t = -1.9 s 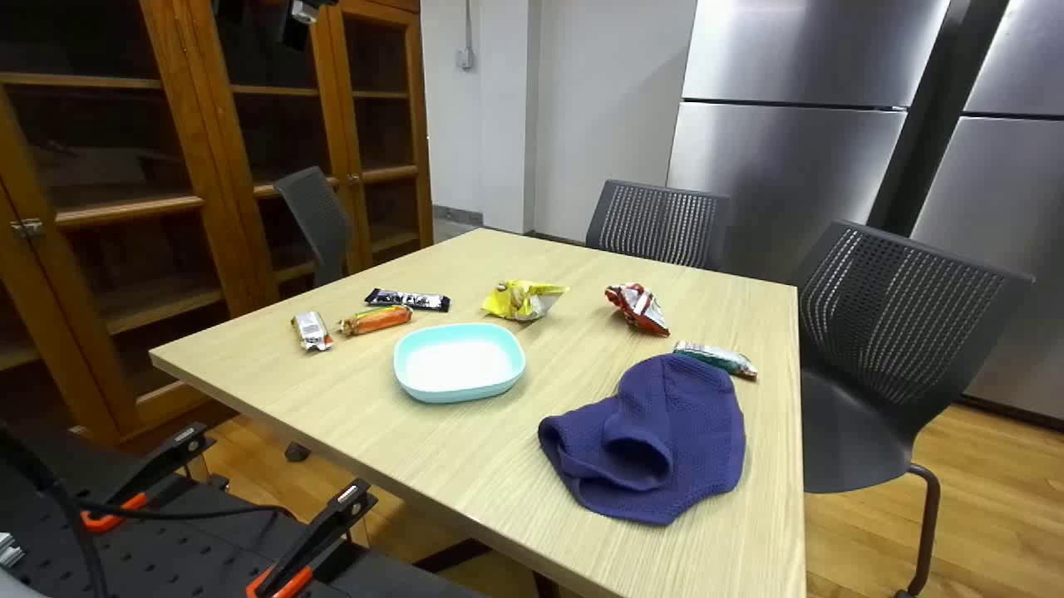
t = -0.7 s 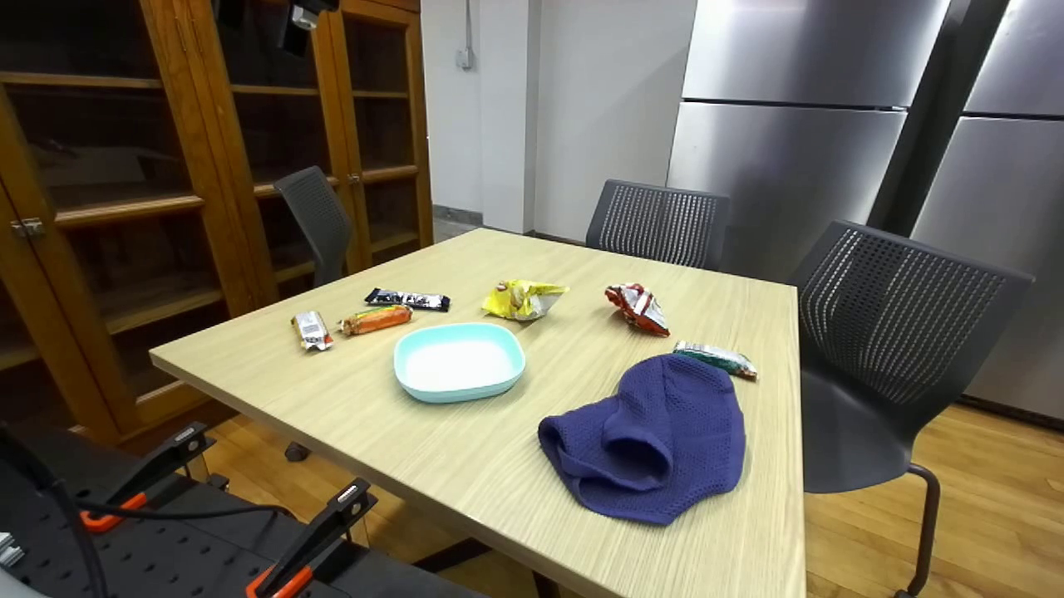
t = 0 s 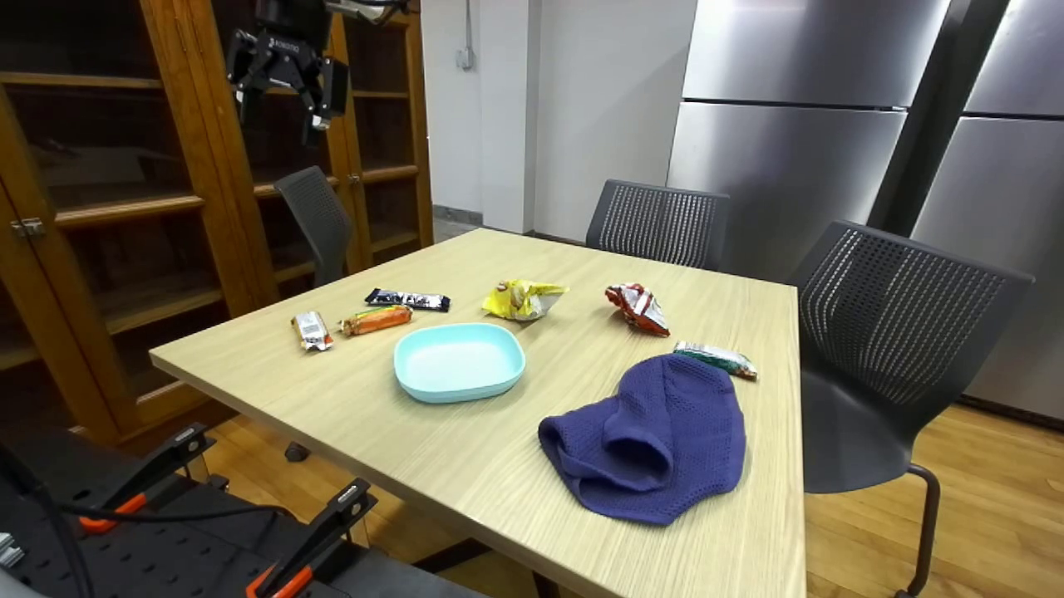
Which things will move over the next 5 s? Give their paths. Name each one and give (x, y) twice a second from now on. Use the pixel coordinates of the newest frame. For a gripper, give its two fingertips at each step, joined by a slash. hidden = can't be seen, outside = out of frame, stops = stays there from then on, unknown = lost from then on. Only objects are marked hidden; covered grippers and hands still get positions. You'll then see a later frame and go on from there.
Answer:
gripper: (314, 146)/(254, 126) (328, 193)/(270, 181) (334, 202)/(277, 193) (343, 213)/(284, 209) (338, 245)/(280, 250) (327, 267)/(269, 273) (311, 297)/(251, 303) (313, 321)/(253, 327) (323, 319)/(264, 326) (334, 319)/(276, 325) (337, 320)/(280, 326)

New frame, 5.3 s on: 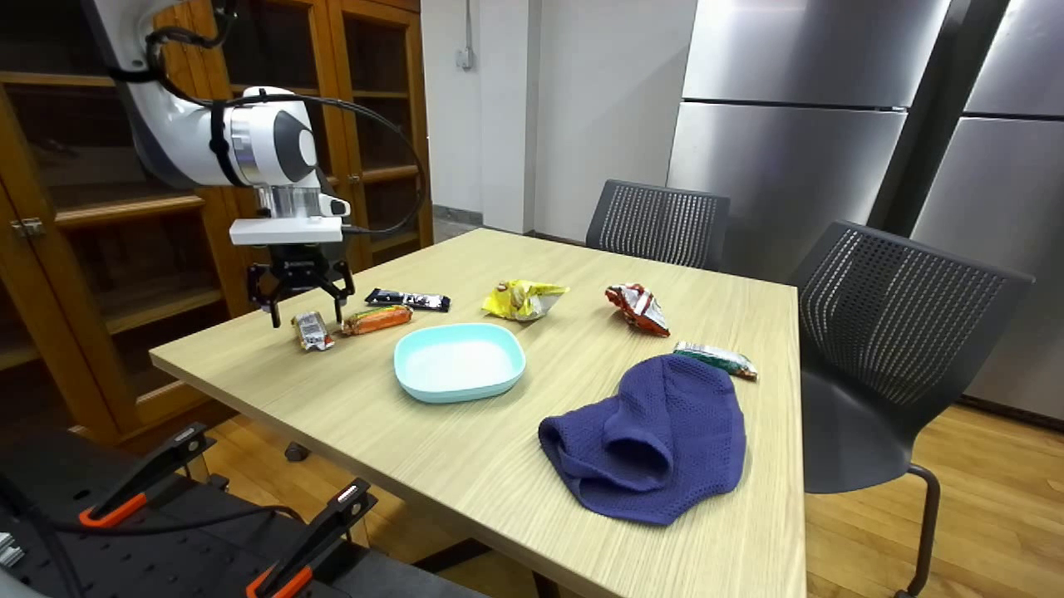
silver snack bar: (311, 331) (310, 331) (306, 332) (303, 329) (309, 313) (342, 293) (390, 307) (431, 323) (436, 350) (432, 365) (432, 365)
gripper: (337, 320)/(280, 326) (332, 332)/(273, 338) (321, 338)/(288, 342) (318, 339)/(291, 342) (320, 321)/(293, 324) (366, 303)/(339, 307) (431, 316)/(403, 319) (445, 338)/(417, 341) (454, 361)/(426, 366) (461, 339)/(401, 349) (424, 313)/(363, 319)

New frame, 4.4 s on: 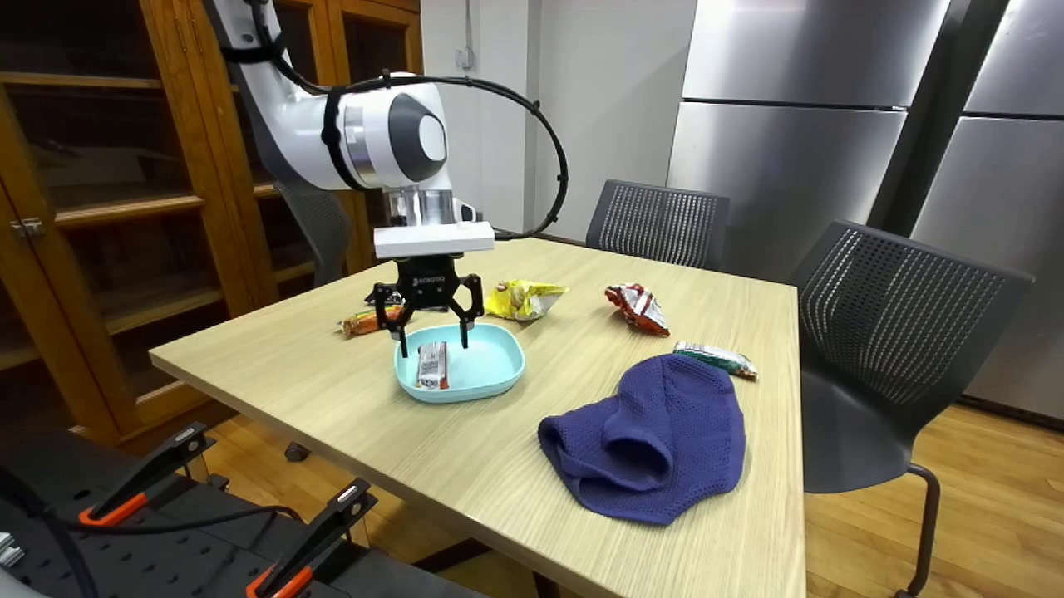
gripper: (461, 347)/(408, 356) (435, 317)/(374, 324) (379, 293)/(319, 288) (371, 290)/(312, 282) (372, 290)/(316, 279) (387, 296)/(340, 278) (387, 311)/(347, 291) (391, 320)/(355, 298) (389, 328)/(354, 307) (388, 329)/(353, 308) (396, 323)/(363, 303)

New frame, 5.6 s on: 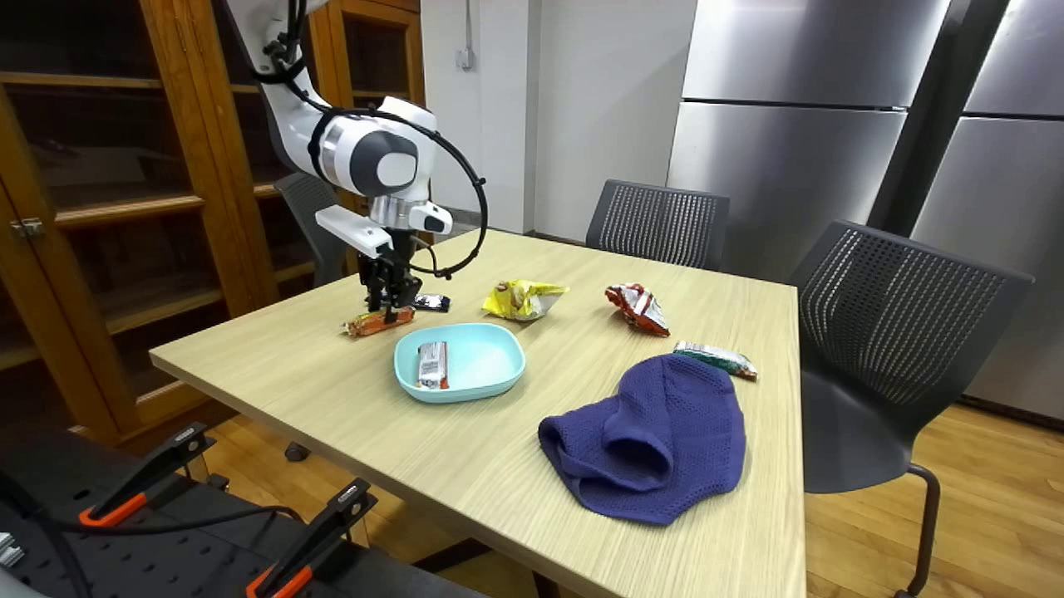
gripper: (391, 323)/(374, 312) (388, 316)/(377, 309) (379, 301)/(379, 301) (375, 304)/(365, 299) (384, 306)/(350, 290) (393, 305)/(350, 291) (399, 308)/(358, 294) (403, 311)/(362, 297) (407, 314)/(367, 301) (409, 320)/(370, 307) (404, 323)/(374, 313)

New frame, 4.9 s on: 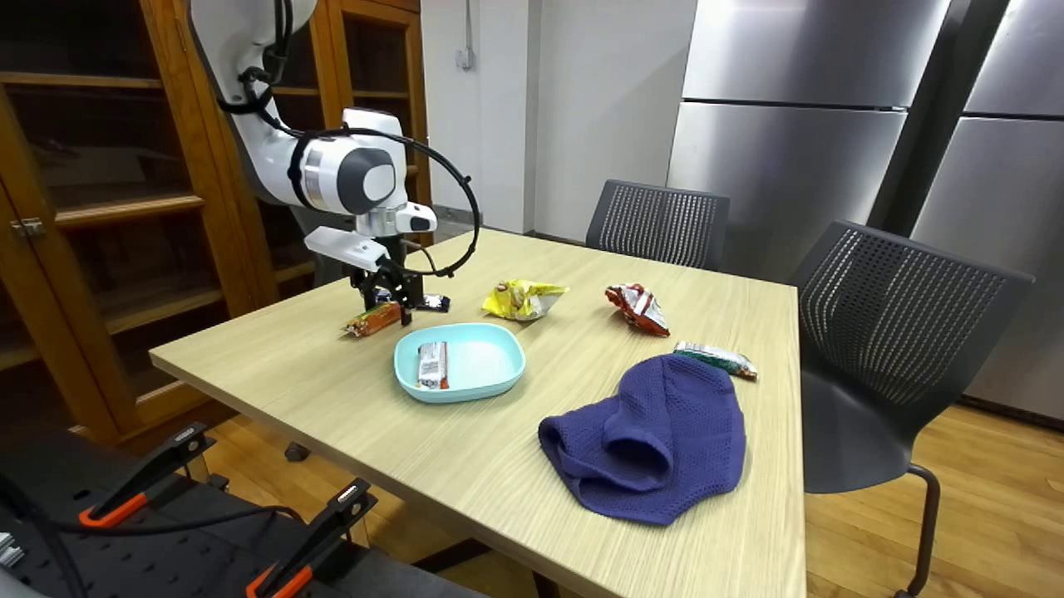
orange snack bar: (374, 319) (377, 320) (369, 316) (371, 304) (392, 302) (439, 317) (461, 335) (463, 341) (466, 348) (471, 364) (471, 364)
gripper: (406, 322)/(370, 311) (402, 321)/(384, 315) (395, 317)/(377, 311) (389, 301)/(370, 295) (416, 303)/(395, 298) (468, 318)/(443, 316) (488, 337)/(460, 340) (484, 339)/(457, 343) (480, 344)/(450, 349) (490, 330)/(433, 338) (473, 311)/(416, 315)

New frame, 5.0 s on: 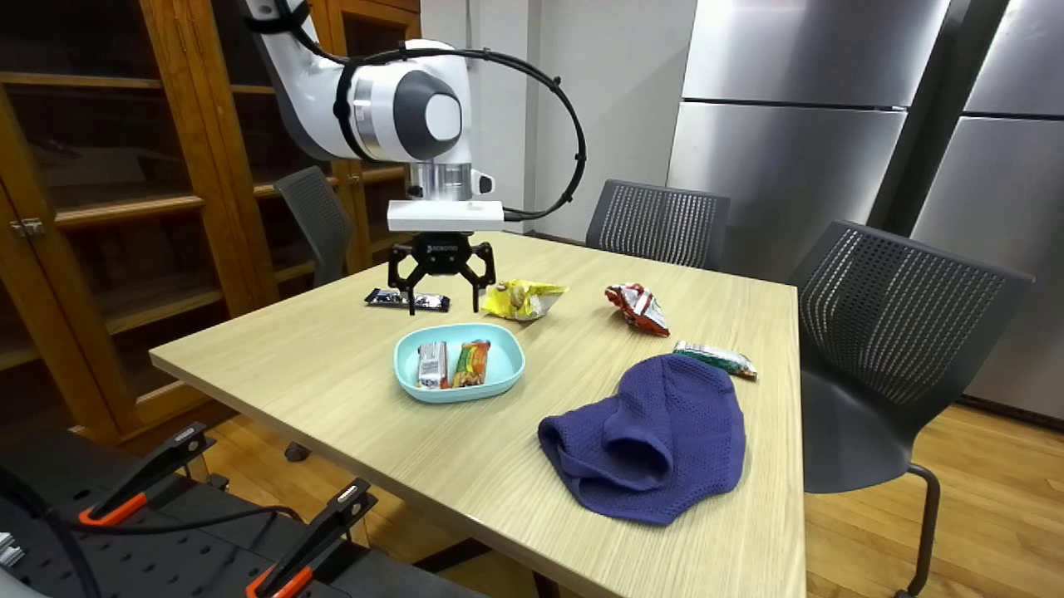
gripper: (473, 311)/(416, 315) (462, 304)/(405, 307) (463, 305)/(406, 308) (463, 305)/(406, 308) (462, 306)/(405, 308) (457, 278)/(406, 286) (444, 258)/(398, 270) (416, 264)/(378, 281) (413, 278)/(383, 295) (418, 287)/(393, 304) (416, 294)/(394, 310)

